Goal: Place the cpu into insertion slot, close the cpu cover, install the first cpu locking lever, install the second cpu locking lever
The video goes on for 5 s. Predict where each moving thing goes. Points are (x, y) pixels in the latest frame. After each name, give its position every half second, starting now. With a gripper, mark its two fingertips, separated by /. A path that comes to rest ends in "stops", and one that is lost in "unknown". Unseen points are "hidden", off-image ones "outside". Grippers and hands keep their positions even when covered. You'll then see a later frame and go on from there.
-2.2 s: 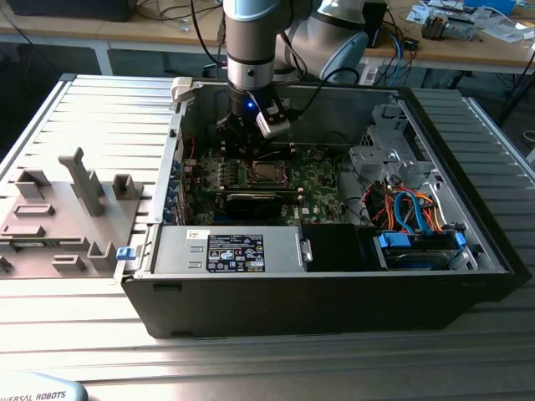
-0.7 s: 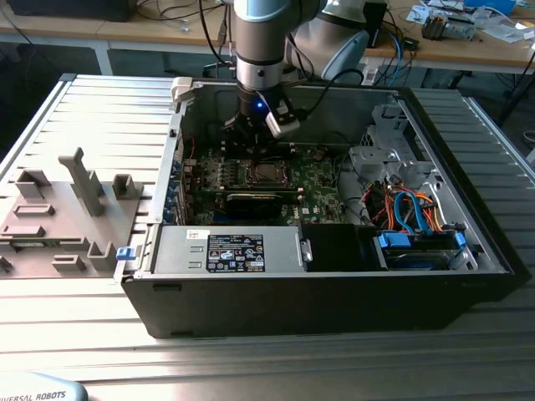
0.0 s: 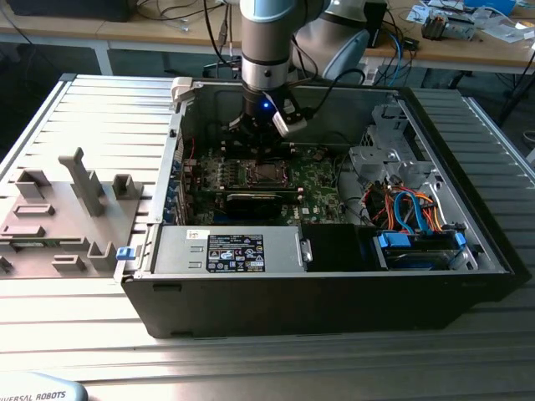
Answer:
gripper: (260, 160)/(260, 160) (265, 160)/(265, 160) (269, 161)/(269, 161) (273, 161)/(273, 161) (277, 161)/(277, 161) (278, 161)/(277, 161) (278, 161)/(277, 161) (278, 160)/(277, 160) (275, 158)/(275, 158) (270, 159)/(270, 159) (268, 158)/(268, 158)

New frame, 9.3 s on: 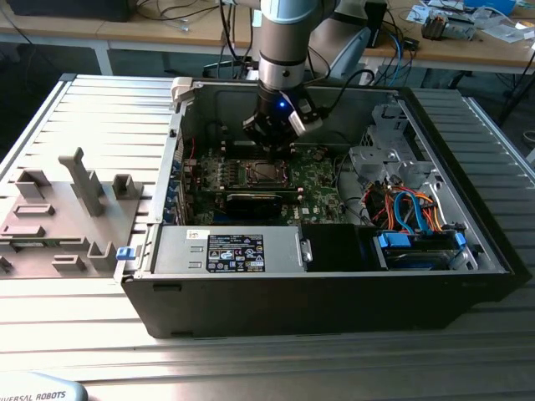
gripper: (272, 158)/(271, 158) (272, 160)/(271, 160) (272, 158)/(271, 158) (272, 158)/(272, 158) (272, 160)/(272, 160) (273, 167)/(273, 167) (273, 167)/(273, 167) (273, 169)/(273, 169) (274, 171)/(273, 171) stops

